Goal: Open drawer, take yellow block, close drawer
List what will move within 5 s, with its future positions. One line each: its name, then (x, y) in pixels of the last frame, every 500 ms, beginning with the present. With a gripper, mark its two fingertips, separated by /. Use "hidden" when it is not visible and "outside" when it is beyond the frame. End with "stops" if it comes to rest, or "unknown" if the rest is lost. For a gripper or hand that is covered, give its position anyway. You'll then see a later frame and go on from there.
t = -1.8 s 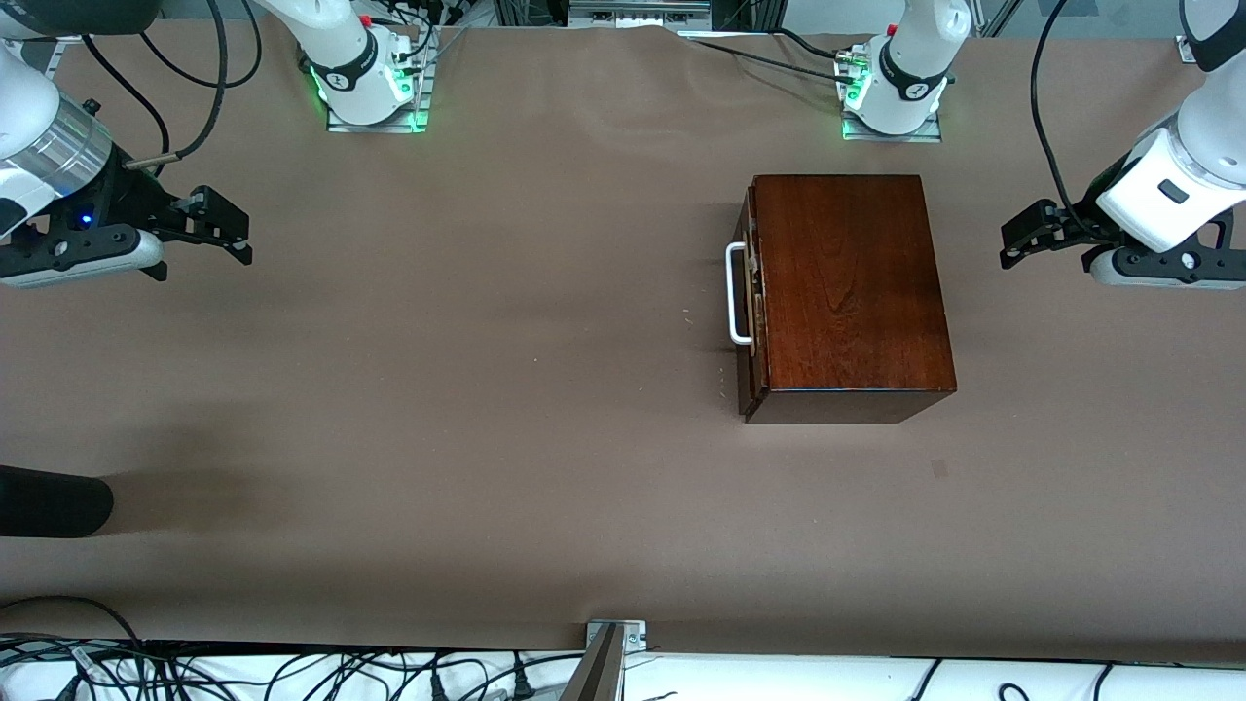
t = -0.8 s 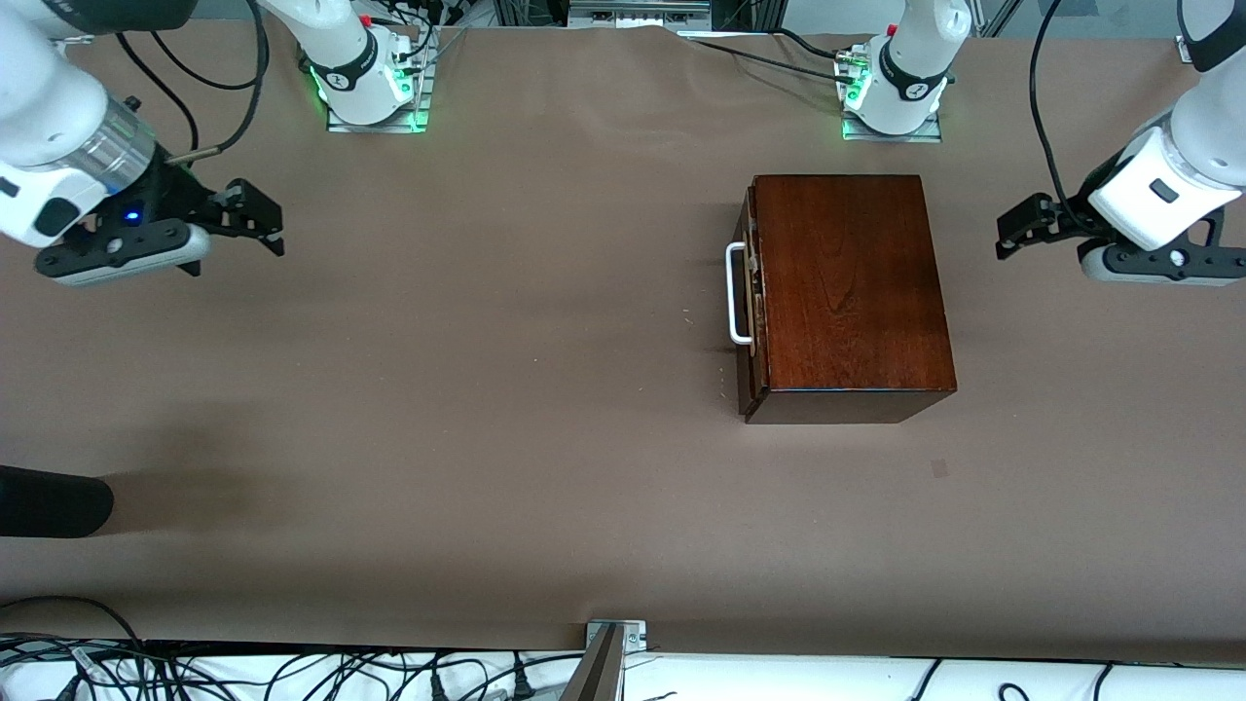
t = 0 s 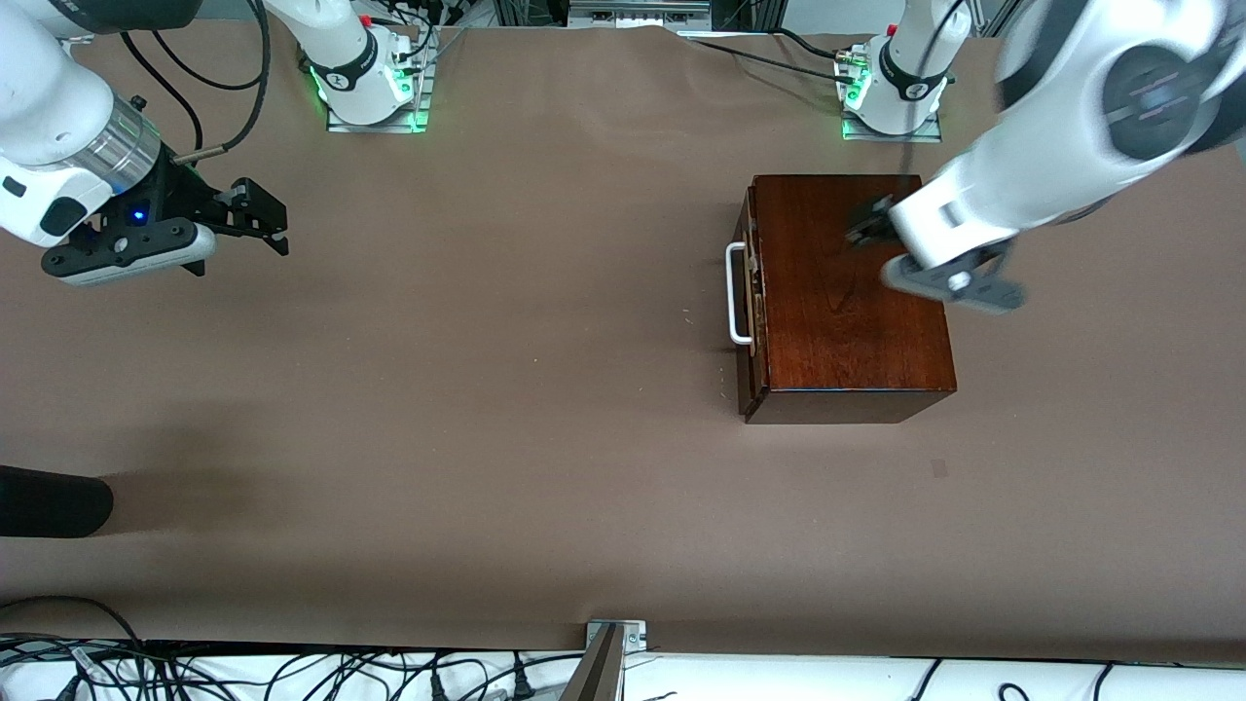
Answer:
wooden drawer with white handle: (829, 294) (829, 294) (829, 294) (829, 294) (827, 294) (824, 294) (807, 294) (786, 294) (781, 294) stops
robot's left gripper: (861, 236)/(931, 255) (740, 267)/(805, 278) (698, 277)/(755, 280) (694, 284)/(749, 287) (686, 286)/(739, 287) (684, 287)/(735, 287) (660, 292)/(712, 290) (633, 291)/(685, 289) (624, 268)/(677, 266) (627, 251)/(685, 245) (795, 278)/(867, 277)

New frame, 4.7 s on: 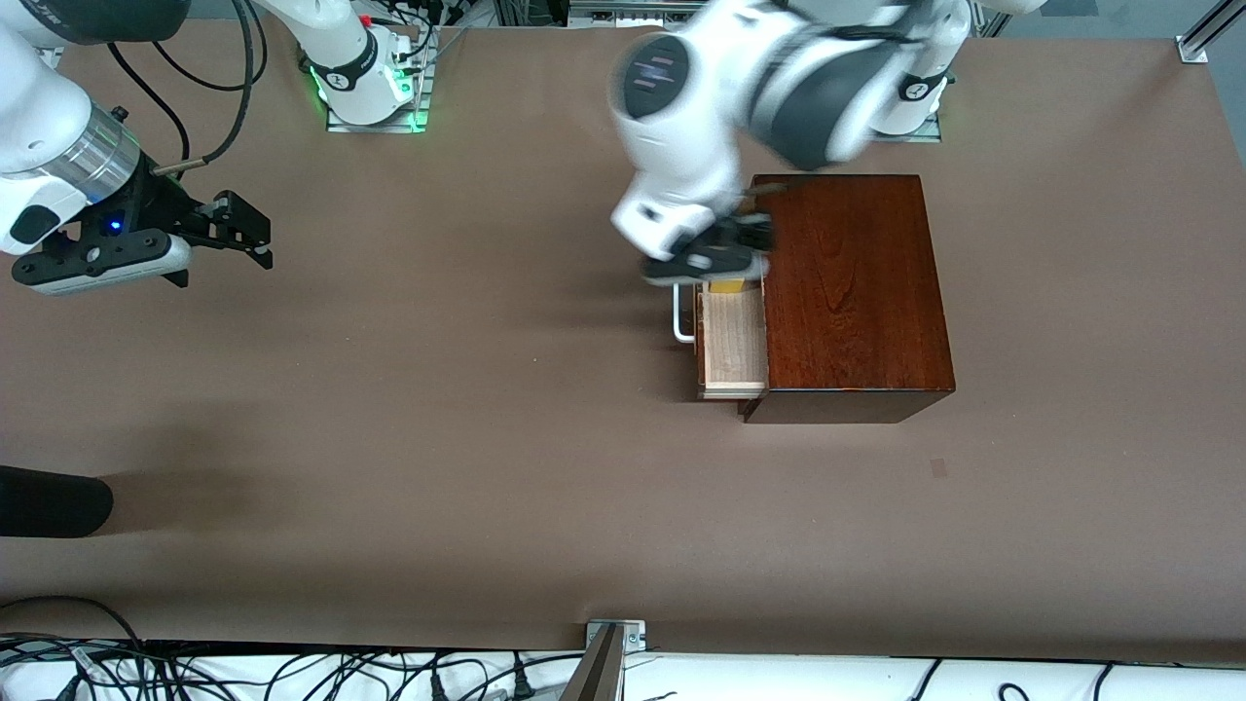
yellow block: (726, 271) (726, 271) (726, 271) (726, 271) (726, 271) (726, 271) (726, 271) (726, 271) (726, 271) (724, 269) (686, 274)
robot's left gripper: (690, 259)/(755, 253) (866, 287)/(940, 291) (978, 266)/(1054, 281) (1009, 263)/(1086, 270) (1020, 258)/(1095, 260) (1010, 257)/(1087, 260) stops
robot's right gripper: (188, 280)/(266, 264) (218, 300)/(291, 284) (253, 304)/(323, 283) (400, 285)/(457, 242) (584, 264)/(619, 213) (680, 277)/(695, 230) (716, 279)/(725, 233) (728, 279)/(734, 234) (732, 291)/(737, 247) (731, 286)/(734, 260) (737, 273)/(741, 246)

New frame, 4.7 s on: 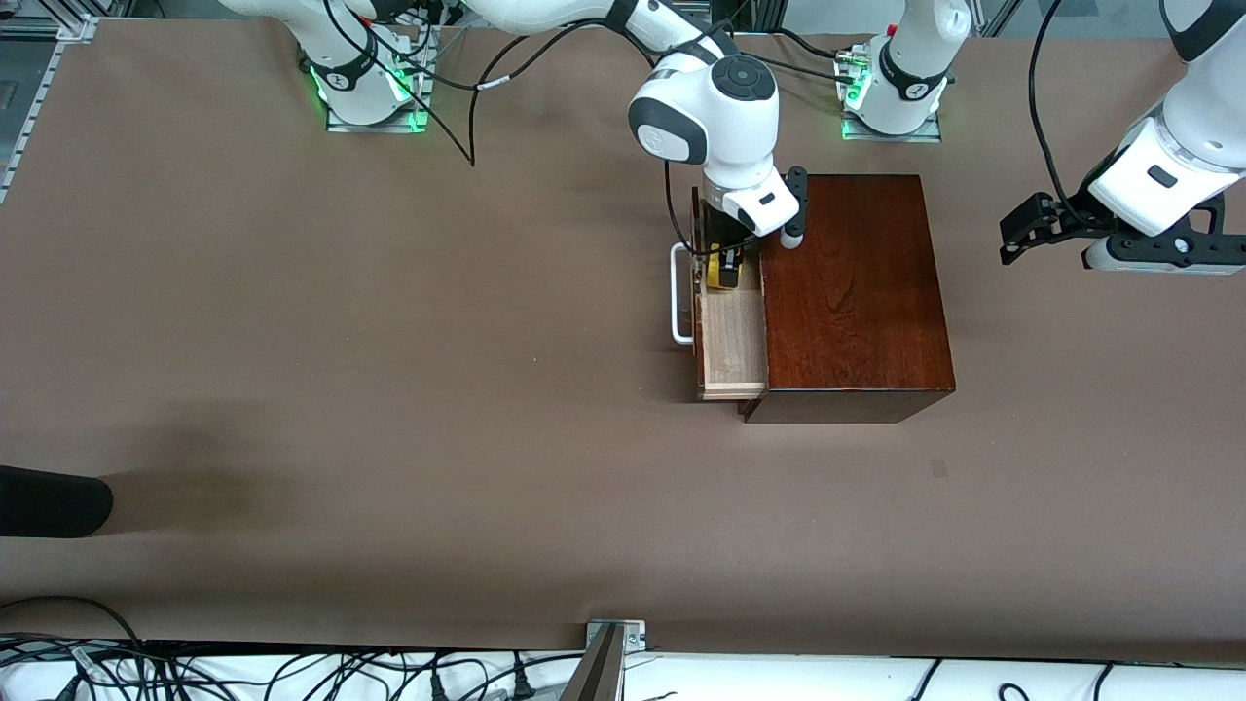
wooden drawer with white handle: (773, 294) (773, 294) (773, 294) (773, 294) (773, 294) (773, 294) (773, 294) (781, 294) (831, 294) stops
yellow block: (722, 269) (668, 276) (614, 284) (437, 384) (351, 385) (345, 349) (347, 337) stops
robot's left gripper: (1009, 253)/(1086, 256) (1001, 249)/(1079, 253) (999, 244)/(1076, 249) (979, 224)/(1053, 240) (873, 162)/(930, 208) (718, 178)/(745, 238) (640, 252)/(638, 308) (670, 270)/(663, 322) (728, 272)/(723, 326) (724, 275)/(719, 331) (805, 274)/(823, 339)
robot's right gripper: (729, 285)/(732, 259) (741, 262)/(748, 234) (597, 306)/(624, 278) (400, 403)/(438, 383) (335, 396)/(367, 386) (328, 357)/(358, 353) (332, 346)/(361, 345) (290, 353)/(342, 349) (210, 306)/(275, 297) (146, 265)/(222, 254) (125, 268)/(205, 257)

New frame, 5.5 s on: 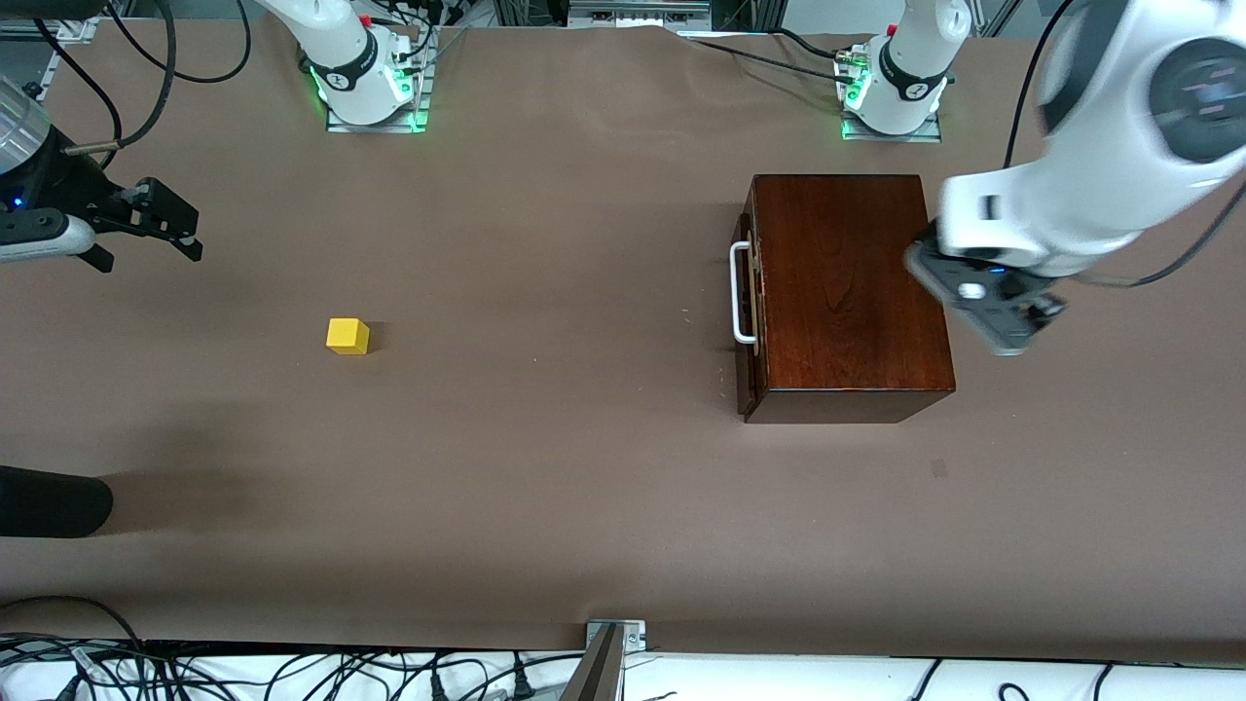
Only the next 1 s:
robot's left gripper: (936, 269)/(995, 323) (1063, 254)/(1140, 281) (1076, 258)/(1154, 266)

